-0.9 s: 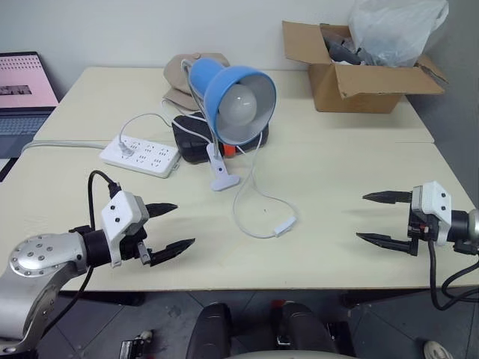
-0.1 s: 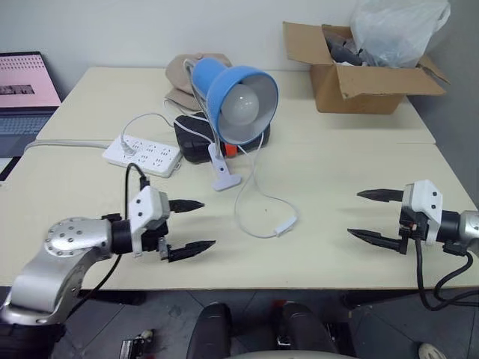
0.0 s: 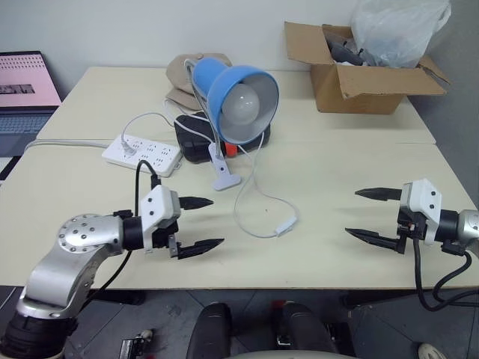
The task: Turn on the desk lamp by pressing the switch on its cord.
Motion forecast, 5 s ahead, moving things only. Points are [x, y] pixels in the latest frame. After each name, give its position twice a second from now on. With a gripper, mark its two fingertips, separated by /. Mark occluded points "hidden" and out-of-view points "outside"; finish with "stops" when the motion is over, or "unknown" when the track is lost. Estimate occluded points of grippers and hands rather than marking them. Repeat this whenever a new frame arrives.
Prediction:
white inline cord switch: [286, 225] [286, 225] [286, 225] [290, 220] [290, 218] [290, 217] [290, 215] [288, 215] [273, 220] [259, 225] [260, 220]
left gripper: [214, 203]/[225, 239] [262, 218]/[271, 254] [272, 212]/[284, 242] [281, 224]/[284, 231] [276, 215]/[282, 230] [279, 209]/[285, 227] [282, 213]/[287, 223] [281, 215]/[284, 222] [266, 219]/[269, 228] [251, 224]/[254, 234] [252, 218]/[255, 229]
right gripper: [355, 193]/[344, 229] [360, 206]/[348, 243] [367, 211]/[352, 248] [367, 209]/[352, 246] [363, 209]/[349, 246] [359, 210]/[346, 246] [359, 209]/[345, 245] [349, 207]/[336, 243] [303, 206]/[294, 242] [257, 204]/[253, 240] [258, 211]/[256, 240]

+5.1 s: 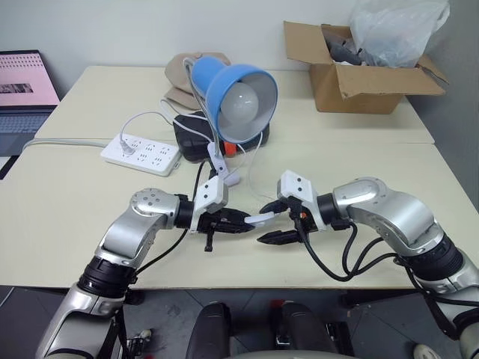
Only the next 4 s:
white inline cord switch: [260, 218] [262, 223] [262, 223] [262, 218] [262, 215] [262, 218] [263, 215] [266, 210] [268, 207]
left gripper: [252, 217]/[255, 227] [254, 220]/[257, 230] [254, 220]/[257, 230] [255, 215]/[257, 226] [255, 213]/[257, 224] [255, 215]/[257, 224] [256, 212]/[259, 222] [260, 207]/[262, 216] [263, 204]/[265, 220]
right gripper: [259, 212]/[257, 239] [262, 219]/[261, 231] [262, 219]/[261, 231] [261, 212]/[261, 234] [263, 210]/[262, 231] [264, 214]/[264, 224] [261, 207]/[260, 228] [296, 192]/[292, 229] [317, 208]/[308, 243]

